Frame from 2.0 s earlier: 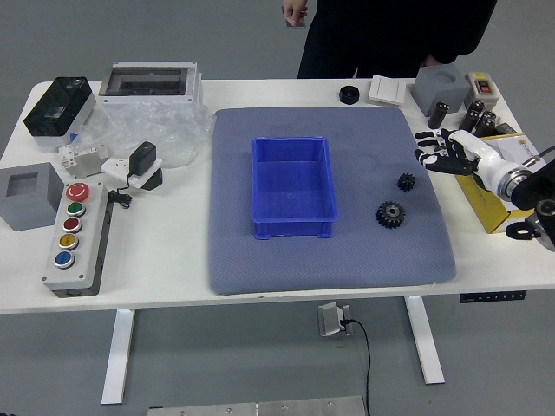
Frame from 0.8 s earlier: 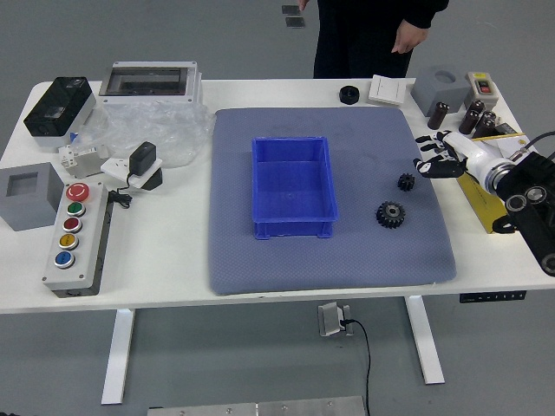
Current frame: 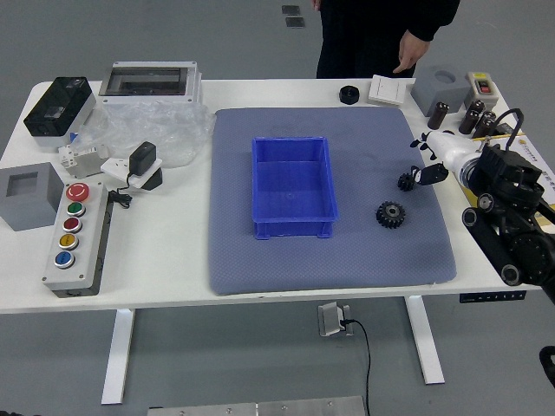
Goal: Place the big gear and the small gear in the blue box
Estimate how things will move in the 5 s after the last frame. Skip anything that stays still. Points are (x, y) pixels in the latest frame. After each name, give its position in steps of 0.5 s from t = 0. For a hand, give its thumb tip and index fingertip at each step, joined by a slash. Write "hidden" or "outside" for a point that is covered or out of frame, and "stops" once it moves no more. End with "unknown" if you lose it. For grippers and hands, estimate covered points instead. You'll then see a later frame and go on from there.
small black gear: (406, 182) (406, 182) (406, 182) (406, 182) (406, 182) (405, 183) (405, 180) (405, 163) (388, 136) (330, 136) (304, 163)
white and black robot hand: (414, 170)/(411, 146) (408, 188)/(402, 163) (407, 194)/(401, 171) (405, 192)/(401, 171) (405, 193)/(402, 174) (404, 192)/(402, 175) (404, 188)/(403, 171) (404, 173)/(404, 155) (389, 148)/(386, 127) (333, 151)/(326, 127) (307, 176)/(300, 153)
human hand on the right: (400, 59)/(394, 72) (401, 53)/(407, 57) (398, 54)/(403, 58) (397, 56)/(403, 61) (400, 56)/(403, 64) (403, 55)/(401, 70) (402, 57)/(399, 73) (396, 58)/(397, 69) (392, 57)/(401, 63) (400, 61)/(403, 71) (398, 64)/(400, 74)

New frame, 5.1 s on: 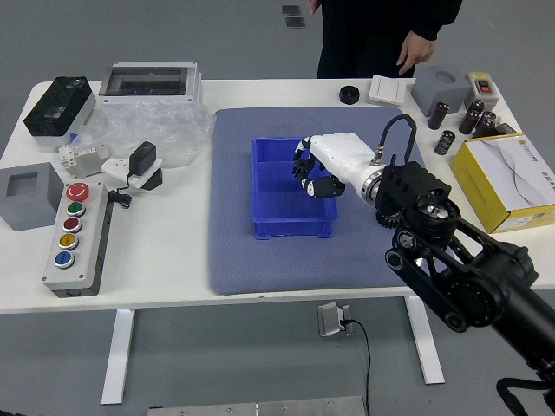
small black gear: (301, 169) (300, 218) stops
big black gear: (390, 215) (390, 215) (390, 215) (390, 215) (390, 215) (391, 215) (391, 214) (389, 213) (390, 203) (391, 188) (377, 158)
white and black robot hand: (304, 182)/(297, 159) (310, 185)/(308, 126) (356, 195)/(362, 149) (370, 216)/(375, 182) (380, 224)/(383, 196) (379, 228)/(381, 203) (379, 225)/(380, 202) (378, 222)/(380, 201) (380, 211)/(381, 191) (381, 195)/(383, 174) (368, 168)/(369, 145)
human hand on the right: (397, 64)/(399, 74) (397, 63)/(399, 75) (395, 65)/(400, 68) (394, 62)/(401, 63) stops

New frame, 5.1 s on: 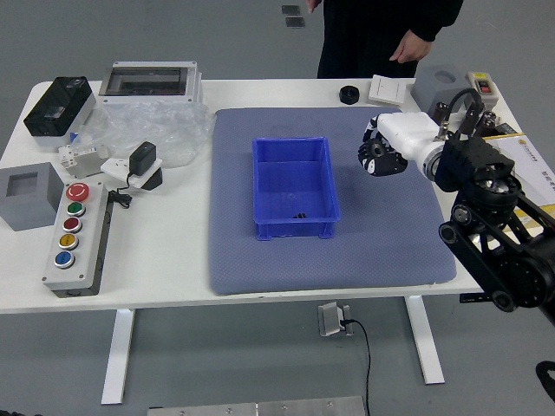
small black gear: (300, 218) (300, 218) (300, 218) (303, 216) (306, 215) (308, 214) (308, 214) (313, 212) (323, 208) (332, 205) (341, 201)
big black gear: (374, 152) (334, 148) (312, 153) (305, 166) (288, 171) (276, 172) (276, 172) (283, 175) (296, 178) (308, 182) (321, 185)
white and black robot hand: (364, 162)/(365, 139) (326, 160)/(324, 135) (308, 161)/(302, 131) (300, 160)/(297, 107) (337, 126)/(346, 79) (394, 84)/(404, 60) (448, 78)/(435, 58) (467, 83)/(445, 60) (464, 89)/(444, 65) (462, 96)/(443, 70) (459, 103)/(442, 75)
human hand on the left: (317, 4)/(310, 13) (317, 4)/(311, 14) (317, 4)/(311, 14) (317, 4)/(311, 14) (316, 5)/(310, 15) (303, 11)/(295, 21) (303, 80)/(301, 92) (308, 111)/(309, 124) (312, 109)/(312, 121) (315, 107)/(315, 119) (318, 105)/(317, 116)
human hand on the right: (390, 60)/(400, 62) (392, 59)/(401, 62) (391, 60)/(401, 63) (390, 60)/(400, 63) (391, 59)/(400, 62) (401, 66)/(408, 68) (416, 64)/(421, 67) (419, 61)/(423, 66) (416, 61)/(420, 65) (413, 60)/(417, 65) (410, 59)/(414, 64)

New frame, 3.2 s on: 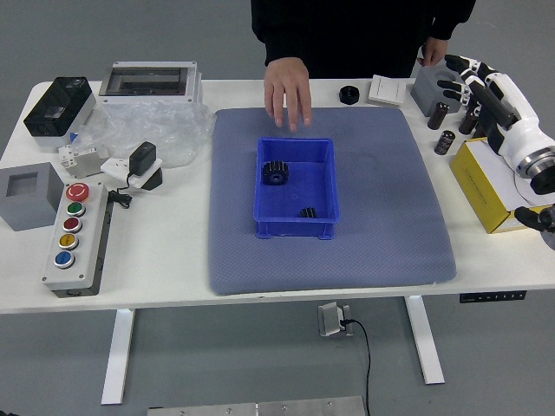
small black gear: (308, 214) (317, 210) (326, 207) (336, 203) (345, 199) (354, 196) (363, 192) (373, 188) (382, 185) (391, 181) (400, 177)
big black gear: (276, 172) (288, 176) (301, 180) (313, 183) (326, 187) (338, 190) (351, 194) (363, 198) (376, 201) (388, 205) (401, 208)
white and black robot hand: (468, 79)/(446, 57) (466, 85)/(445, 62) (463, 92)/(444, 67) (461, 99)/(443, 72) (458, 105)/(442, 77) (456, 112)/(441, 82) (453, 118)/(440, 87) (451, 125)/(439, 92) (448, 132)/(438, 97) (446, 138)/(437, 102) (443, 145)/(437, 107)
human hand on the left: (306, 113)/(308, 126) (310, 110)/(310, 123) (313, 108)/(313, 120) (316, 106)/(316, 118) (320, 104)/(318, 115) (323, 102)/(321, 112) (327, 100)/(323, 110) (330, 98)/(326, 107) (333, 95)/(329, 104) (337, 93)/(331, 102) (340, 91)/(334, 99)
human hand on the right: (421, 62)/(425, 66) (418, 61)/(422, 65) (415, 60)/(419, 65) (412, 60)/(416, 65) (409, 59)/(413, 64) (406, 59)/(409, 64) (403, 58)/(406, 63) (400, 57)/(403, 63) (397, 57)/(400, 63) (394, 56)/(397, 62) (391, 56)/(394, 62)

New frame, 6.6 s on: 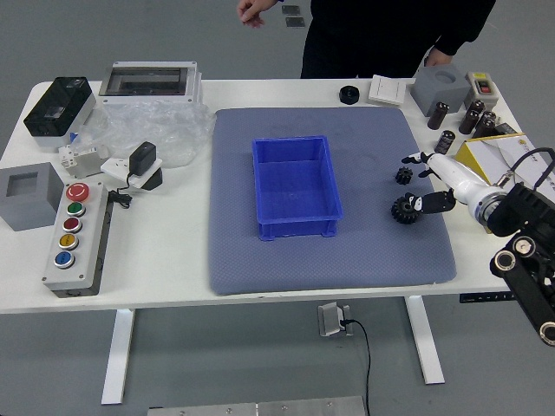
big black gear: (406, 210) (406, 210) (406, 210) (406, 210) (406, 210) (406, 210) (406, 210) (407, 211) (409, 208) (411, 200) (409, 191)
white and black robot hand: (408, 196)/(402, 161) (407, 208)/(399, 168) (410, 216)/(398, 175) (406, 222)/(393, 184) (407, 225)/(395, 189) (408, 227)/(396, 192) (403, 229)/(394, 197) (402, 229)/(395, 201) (403, 223)/(398, 198) (403, 213)/(401, 189) (402, 204)/(399, 179)
human hand on the left: (262, 22)/(244, 20) outside (277, 3)/(268, 8) (277, 8)/(267, 10) (277, 3)/(265, 6) (271, 10)/(265, 16) (271, 23)/(262, 29) (270, 40)/(262, 48) (263, 42)/(256, 51) (248, 28)/(240, 37) (235, 31)/(229, 37)
human hand on the right: (426, 63)/(429, 70) (394, 65)/(403, 69) (371, 47)/(380, 51) (366, 35)/(374, 39) (361, 32)/(369, 36) (363, 41)/(371, 45) (365, 66)/(374, 70) (375, 76)/(384, 81) (372, 74)/(380, 79) (345, 68)/(353, 73) (332, 60)/(340, 64)

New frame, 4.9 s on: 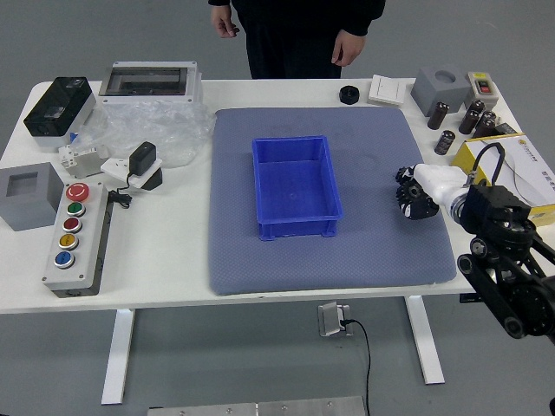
big black gear: (411, 194) (402, 178) (374, 157) (333, 151) (290, 167) (283, 202) (273, 213) stops
white and black robot hand: (403, 207)/(401, 182) (395, 192)/(393, 165) (369, 172)/(364, 144) (329, 169)/(322, 138) (288, 186)/(279, 153) (284, 194)/(276, 140) (317, 184)/(311, 128) (353, 181)/(353, 150) (375, 180)/(376, 160) (386, 180)/(386, 163) (392, 180)/(391, 164)
human hand on the left: (238, 30)/(232, 36) (224, 31)/(217, 38) (232, 33)/(221, 41) (249, 37)/(237, 44) (248, 31)/(235, 39) (238, 35)/(228, 43) (235, 33)/(225, 41) outside outside outside outside
human hand on the right: (333, 62)/(341, 65) (330, 55)/(336, 58) (341, 57)/(347, 61) (352, 67)/(359, 72) (348, 71)/(355, 78) (347, 66)/(351, 75) (347, 63)/(350, 73) (347, 60)/(350, 68) (348, 58)/(351, 67) (351, 59)/(354, 67) (353, 62)/(356, 69)

